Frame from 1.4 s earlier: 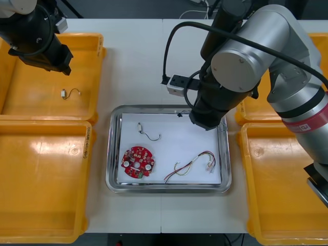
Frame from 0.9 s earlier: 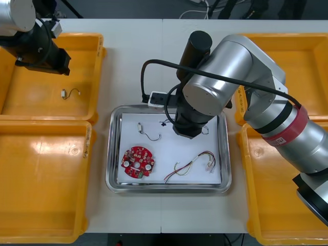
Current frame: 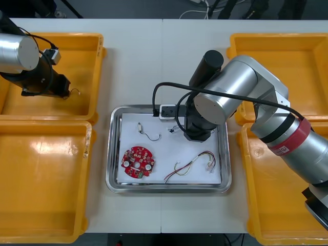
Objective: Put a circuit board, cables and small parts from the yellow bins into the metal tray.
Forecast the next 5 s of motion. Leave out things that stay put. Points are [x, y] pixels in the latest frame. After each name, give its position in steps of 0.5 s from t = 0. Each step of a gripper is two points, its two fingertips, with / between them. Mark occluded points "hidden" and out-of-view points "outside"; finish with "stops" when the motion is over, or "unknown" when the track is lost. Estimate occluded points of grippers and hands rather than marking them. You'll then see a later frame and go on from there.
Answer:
small silver motor with wire: [68, 94] [68, 94] [64, 94] [64, 94] [56, 93] [54, 91] [83, 93] [118, 96] hidden hidden hidden
robot's left gripper: [67, 94]/[53, 93] [69, 97]/[55, 95] [63, 97]/[60, 97] [63, 97]/[60, 97] [53, 95]/[49, 95] [50, 91]/[47, 90] [77, 82]/[73, 81] [114, 97]/[109, 96] [129, 118]/[125, 117] [135, 121]/[131, 121] [137, 123]/[133, 123]
robot's right gripper: [189, 127]/[189, 126] [189, 132]/[189, 131] [189, 137]/[189, 122] [202, 136]/[203, 120] [230, 119]/[236, 104] [264, 100]/[278, 89] [287, 100]/[305, 97] [309, 109]/outside [314, 124]/outside [316, 129]/outside [315, 126]/outside

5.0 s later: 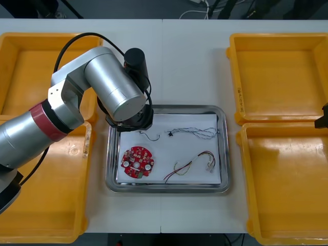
robot's left gripper: [137, 123]/[133, 123] [136, 125]/[132, 124] [142, 125]/[126, 124] [141, 126]/[125, 125] [131, 111]/[113, 112] [116, 92]/[98, 91] [78, 92]/[60, 92] [48, 105]/[29, 105] [32, 124]/[13, 122] [19, 130]/outside [14, 131]/outside
robot's right gripper: [315, 126]/outside [312, 126]/outside [311, 126]/outside [312, 131]/outside [312, 136]/outside stops

